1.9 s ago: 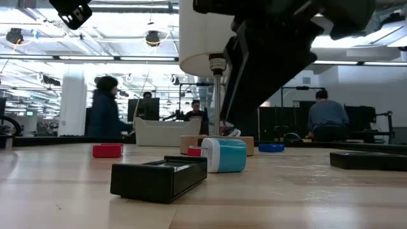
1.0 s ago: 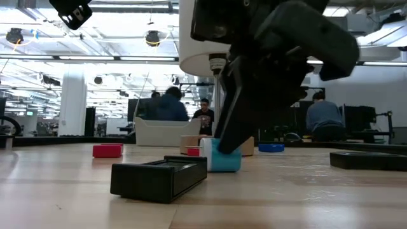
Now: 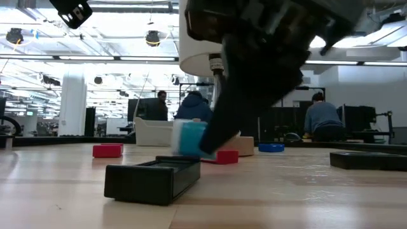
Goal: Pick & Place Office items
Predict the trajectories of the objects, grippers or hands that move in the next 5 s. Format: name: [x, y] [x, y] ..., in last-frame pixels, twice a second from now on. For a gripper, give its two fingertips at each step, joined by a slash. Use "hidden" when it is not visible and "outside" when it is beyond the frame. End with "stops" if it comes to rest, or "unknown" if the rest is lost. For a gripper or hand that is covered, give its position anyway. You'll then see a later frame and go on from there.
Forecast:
teal and white roller stamp: [194, 139] hidden hidden hidden hidden hidden hidden [108, 1] [128, 31] [148, 69] [160, 98]
robot's left gripper: outside outside outside outside outside outside outside outside [124, 41]/[126, 35] [156, 76]/[158, 70] [163, 105]/[167, 101]
robot's right gripper: [190, 155]/[194, 154] outside outside outside outside outside outside outside outside outside outside

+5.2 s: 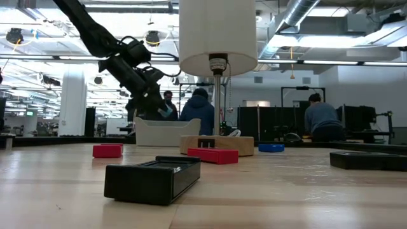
red rectangular box: [108, 151] [108, 151] [108, 151] [108, 151] [108, 151] [108, 151] [108, 151] [105, 149] [85, 138] [56, 116] [17, 46]
robot's left gripper: [162, 111]/[166, 107] [163, 110]/[169, 105] [161, 92]/[166, 87] [110, 85]/[101, 77] [93, 90]/[55, 84] [119, 132]/[76, 140] [129, 142]/[92, 150] [120, 151]/[79, 156] [106, 154]/[84, 154] [61, 125]/[36, 117] outside

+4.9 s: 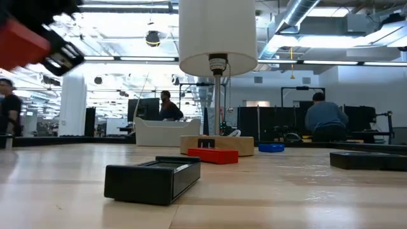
robot's left gripper: [7, 63]/outside outside outside outside outside outside outside outside [138, 31]/outside [171, 104]/[39, 72] [176, 123]/[57, 112]

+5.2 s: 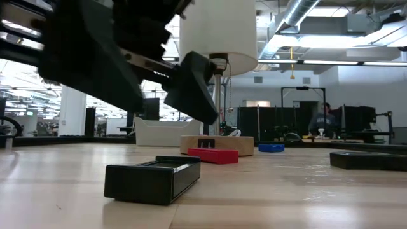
black rectangular box: [153, 180] [153, 180] [135, 173] [93, 169] [93, 169] [114, 157] [123, 156] [112, 147] [121, 111] hidden hidden
robot's left gripper: [198, 126]/[116, 118] [172, 166]/[62, 163] [144, 174]/[43, 167] [60, 83]/outside [110, 151]/[4, 169] [113, 176]/[8, 191] [92, 179]/[9, 178] [85, 177]/[56, 174] [70, 101]/[51, 94] outside outside

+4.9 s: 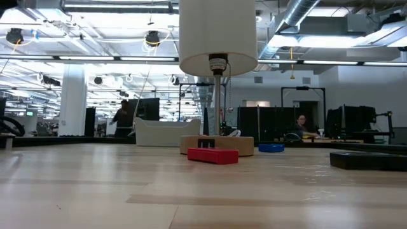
red rectangular box: [213, 155] [213, 155] [213, 155] [213, 155] [213, 155] [213, 155] [213, 155] [209, 155] [204, 156] [201, 155] [170, 20]
robot's right gripper: outside outside outside outside/[186, 40] [187, 59]/[224, 79] [208, 99]/[238, 108] [193, 111]/[221, 114] [186, 141]/[213, 145] [164, 177]/[196, 173] [175, 171]/[193, 170] [118, 15]/[139, 39]

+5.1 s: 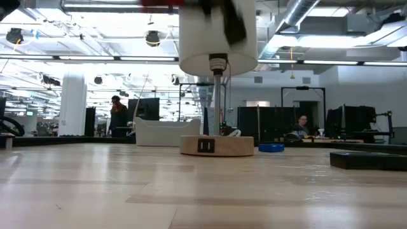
robot's right gripper: outside/[133, 5] outside outside outside outside outside outside outside outside outside outside

